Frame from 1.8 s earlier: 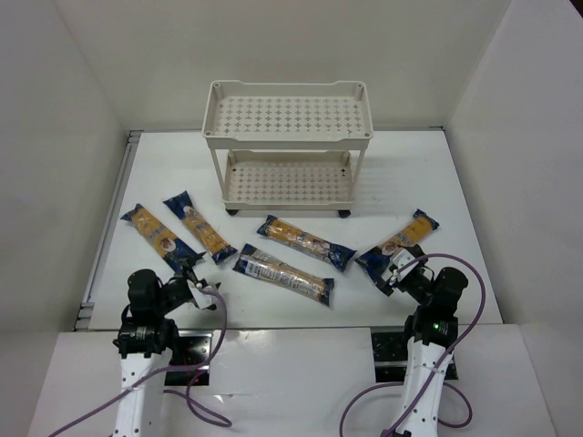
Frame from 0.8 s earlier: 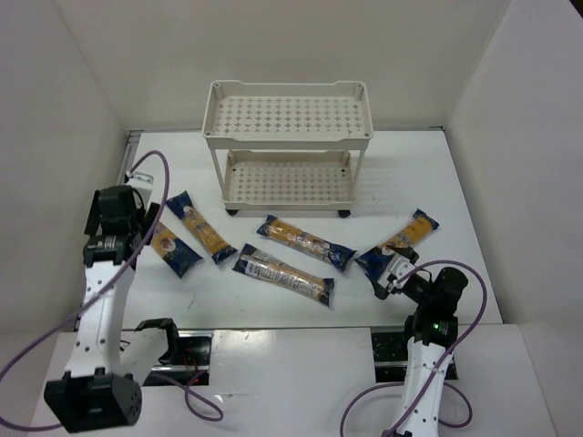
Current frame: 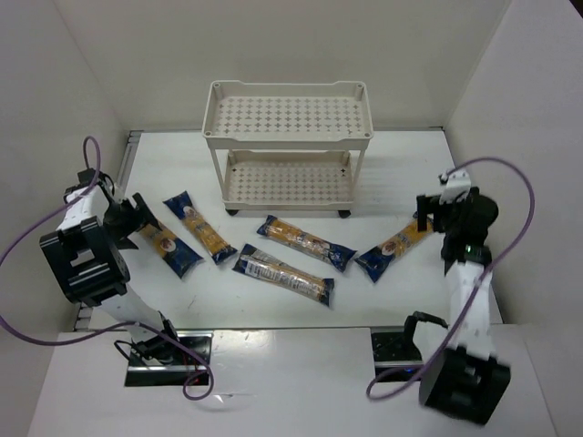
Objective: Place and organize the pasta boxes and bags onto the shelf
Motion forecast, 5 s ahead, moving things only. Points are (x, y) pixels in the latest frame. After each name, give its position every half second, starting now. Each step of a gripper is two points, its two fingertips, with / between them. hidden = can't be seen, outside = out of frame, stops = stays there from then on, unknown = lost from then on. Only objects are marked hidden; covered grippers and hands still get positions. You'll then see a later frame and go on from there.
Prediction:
blue and yellow spaghetti bag: (162, 240) (162, 240) (160, 236) (147, 213) (147, 104) (212, 32) (285, 56) (287, 85) (291, 104) stops
robot's left gripper: (138, 247)/(160, 229) (148, 248)/(170, 232) (162, 240)/(168, 236) (132, 208)/(142, 208) (123, 83)/(134, 88) outside/(265, 7) (281, 47)/(286, 57) (279, 56)/(291, 88) (261, 36)/(282, 68) (142, 25)/(189, 43) (131, 182)/(164, 191)
robot's right gripper: (420, 211)/(454, 206) (427, 202)/(461, 206) (433, 200)/(467, 205) (425, 195)/(459, 197) (413, 194)/(447, 194) (416, 197)/(451, 197) (415, 203)/(450, 203) (415, 203)/(450, 203) (411, 201)/(442, 210) (407, 208)/(430, 228) (405, 228)/(427, 248)

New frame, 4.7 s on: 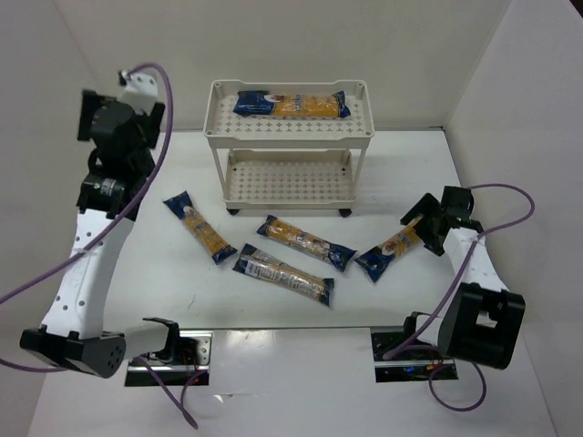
blue and yellow spaghetti bag: (397, 245) (397, 245) (398, 244) (409, 221) (446, 129) (466, 59) (458, 13) (314, 27) (296, 73) (289, 111) (290, 123)
robot's left gripper: (94, 113)/(138, 120) (129, 179)/(163, 186) (128, 182)/(161, 188) (128, 183)/(161, 188) (125, 186)/(160, 191) (128, 189)/(162, 194) (136, 179)/(169, 184) (138, 179)/(170, 184) (137, 178)/(170, 183) (138, 178)/(170, 183) (130, 191)/(164, 196)
robot's right gripper: (404, 223)/(425, 244) (401, 232)/(423, 253) (399, 240)/(405, 246) (407, 216)/(416, 223) (442, 133)/(453, 139) (491, 7)/(511, 7) outside (304, 44)/(316, 31) (284, 80)/(290, 64) (280, 78)/(300, 42) (257, 174)/(270, 135)

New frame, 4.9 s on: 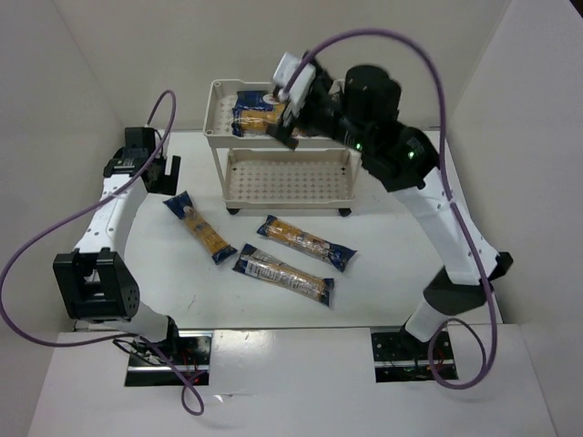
spaghetti bag with white label: (284, 275) (284, 275) (284, 275) (278, 275) (279, 245) (279, 205) (280, 185) (284, 184) stops
robot's left gripper: (134, 185)/(167, 190) (114, 215)/(149, 220) (138, 225)/(169, 222) (149, 216)/(178, 212) (147, 215)/(176, 210) (146, 215)/(175, 211) (145, 213)/(175, 208) (147, 213)/(177, 208) (184, 228)/(208, 216) (185, 235)/(211, 222) (196, 234)/(207, 230)
robot's right gripper: (261, 122)/(281, 80) (276, 276)/(281, 247) (277, 284)/(286, 257) (271, 277)/(273, 266) (272, 248)/(273, 237) (282, 201)/(281, 191) (276, 190)/(275, 180) (276, 181)/(275, 154) (276, 182)/(284, 152) (283, 189)/(293, 159) (284, 189)/(294, 160)

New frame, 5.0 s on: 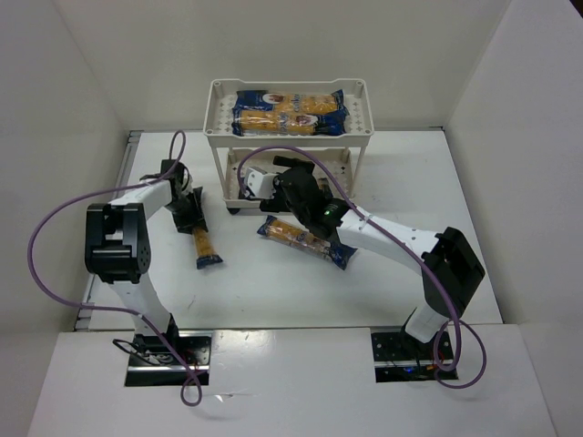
blue and yellow spaghetti bag: (200, 228) (170, 245) hidden hidden (291, 190) (284, 182) (285, 175) (276, 164) stops
robot's left gripper: (195, 234)/(206, 230) (165, 241)/(176, 247) (194, 247)/(200, 259) (239, 218)/(243, 231) (291, 181)/(295, 193) (291, 173)/(292, 185) (294, 164)/(296, 181) (287, 141)/(293, 169) (261, 153)/(276, 187) (122, 171)/(163, 175) (121, 207)/(158, 203)
robot's right gripper: (284, 189)/(294, 160) (286, 184)/(297, 155) (289, 148)/(312, 122) (319, 101)/(359, 77) (342, 109)/(383, 87) (343, 121)/(382, 98) (340, 124)/(379, 100) (339, 126)/(377, 101) (326, 134)/(361, 104) (286, 234)/(296, 204) (297, 257)/(307, 232)

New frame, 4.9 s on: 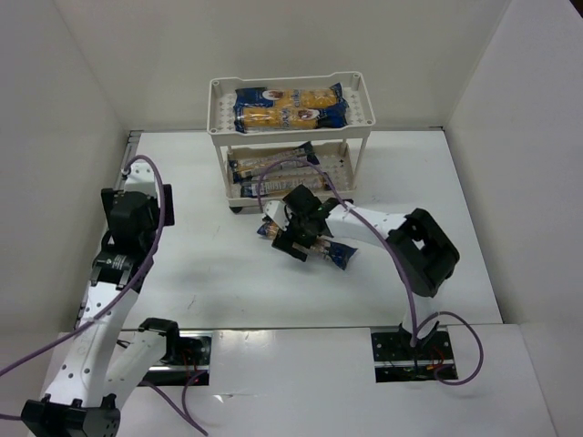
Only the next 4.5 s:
blue and yellow spaghetti bag: (306, 242) (307, 242) (285, 211) (289, 181) (288, 167) stops
robot's left gripper: (122, 205)/(160, 202) (124, 206)/(160, 200) (126, 201)/(161, 196) (125, 197)/(161, 193) (124, 195)/(160, 191) (123, 194)/(159, 189) (121, 206)/(156, 197) (134, 219)/(165, 208) (146, 219)/(176, 209) (148, 219)/(178, 209)
robot's right gripper: (295, 256)/(304, 230) (303, 247)/(306, 238) (282, 216)/(281, 204) (291, 166)/(291, 155) (285, 169)/(283, 141) (277, 206)/(278, 169) (420, 115)/(458, 113) (455, 185)/(484, 196) (438, 208)/(468, 219) (436, 209)/(466, 221)

